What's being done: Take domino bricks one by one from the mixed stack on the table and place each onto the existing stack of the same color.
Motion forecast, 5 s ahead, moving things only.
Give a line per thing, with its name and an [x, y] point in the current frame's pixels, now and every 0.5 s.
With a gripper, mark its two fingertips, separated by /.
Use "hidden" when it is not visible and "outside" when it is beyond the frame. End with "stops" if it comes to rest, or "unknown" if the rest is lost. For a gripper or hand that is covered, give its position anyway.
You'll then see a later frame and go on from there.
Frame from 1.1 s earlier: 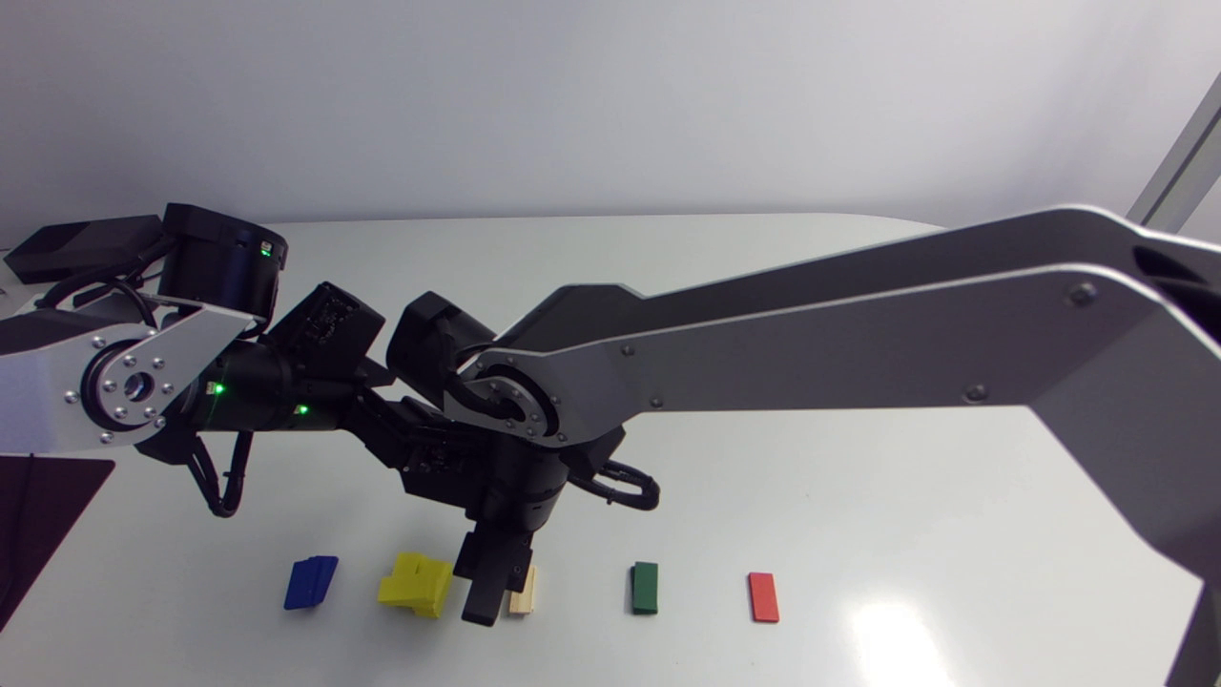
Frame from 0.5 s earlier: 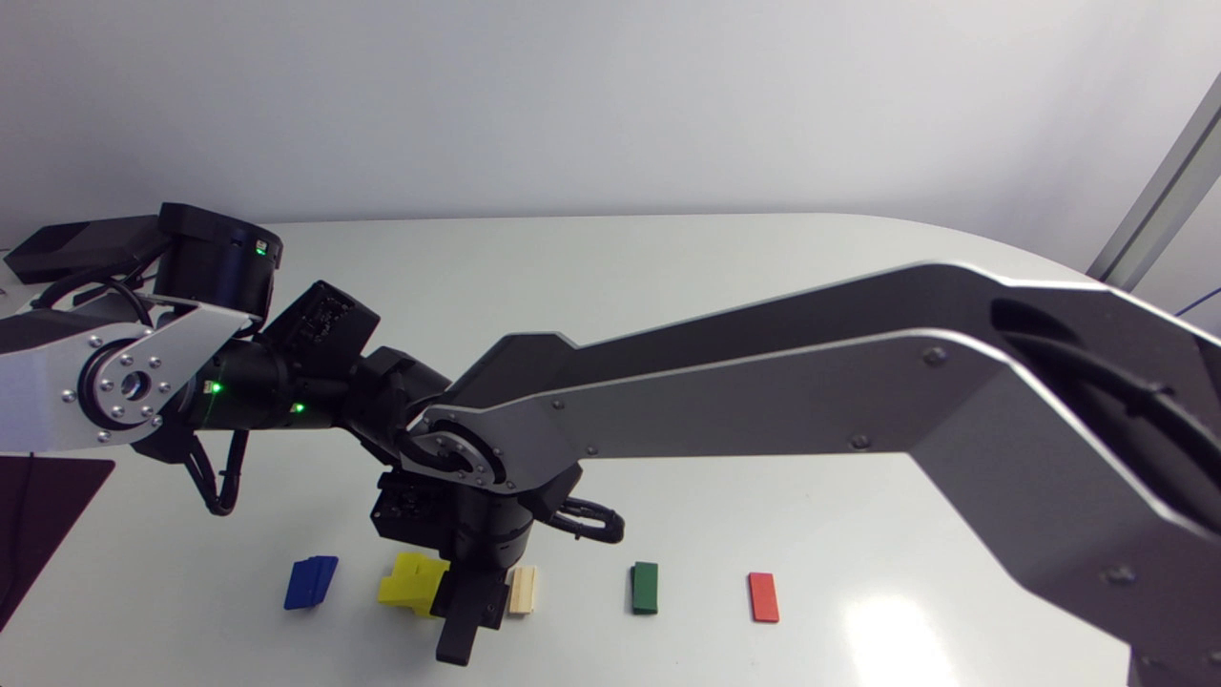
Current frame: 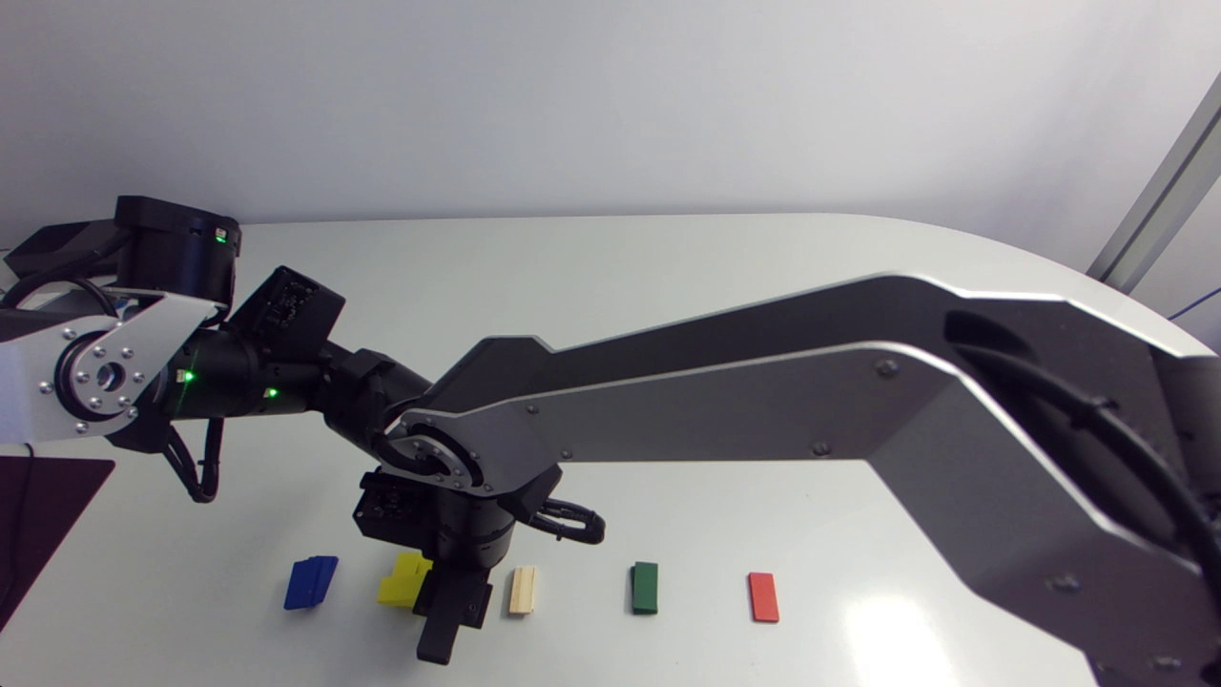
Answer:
yellow domino brick: hidden hidden hidden hidden [460, 597] [460, 601] hidden [436, 593] stops
robot's left gripper: [356, 365]/[418, 407] [302, 374]/[367, 408] [298, 374]/[363, 409] [299, 375]/[364, 410] stops
robot's right gripper: [462, 610]/[475, 567] [462, 618]/[474, 575] [459, 614]/[472, 571] [459, 626]/[475, 569] [460, 633]/[485, 554] [476, 601]/[484, 575] [487, 618]/[492, 597] [488, 631]/[493, 609] stops

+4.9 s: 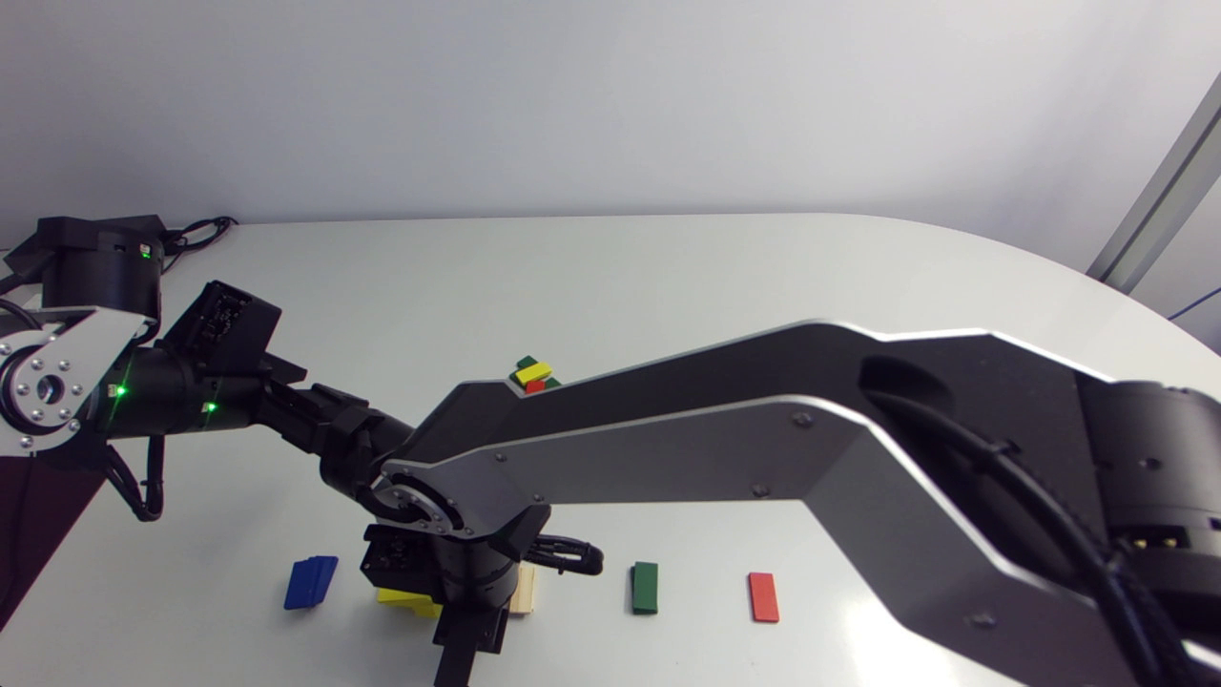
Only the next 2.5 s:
robot's right gripper: [488, 637]/[493, 616] [479, 632]/[484, 612] [479, 625]/[484, 605] [479, 616]/[484, 596] stops

